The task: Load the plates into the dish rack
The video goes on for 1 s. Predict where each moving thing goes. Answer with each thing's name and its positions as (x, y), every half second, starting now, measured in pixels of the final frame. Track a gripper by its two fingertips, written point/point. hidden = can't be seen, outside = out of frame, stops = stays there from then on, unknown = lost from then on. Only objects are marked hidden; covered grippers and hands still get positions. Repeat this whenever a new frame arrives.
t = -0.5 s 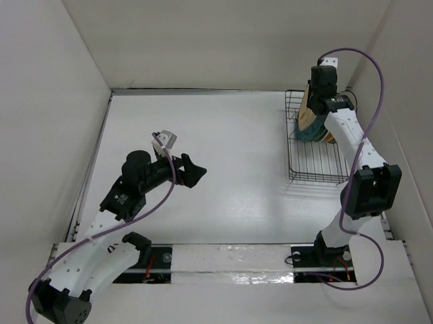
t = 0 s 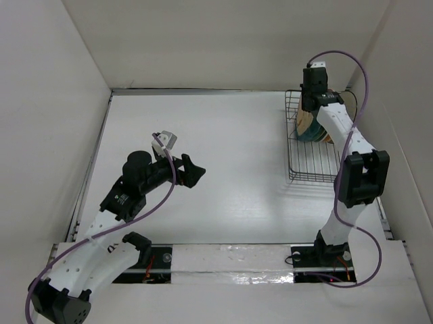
robot's left gripper: (184, 161)/(205, 169) (181, 160)/(203, 168) (173, 153)/(196, 159)
robot's right gripper: (313, 104)/(316, 104) (301, 110)/(311, 111) (295, 96)/(318, 101)

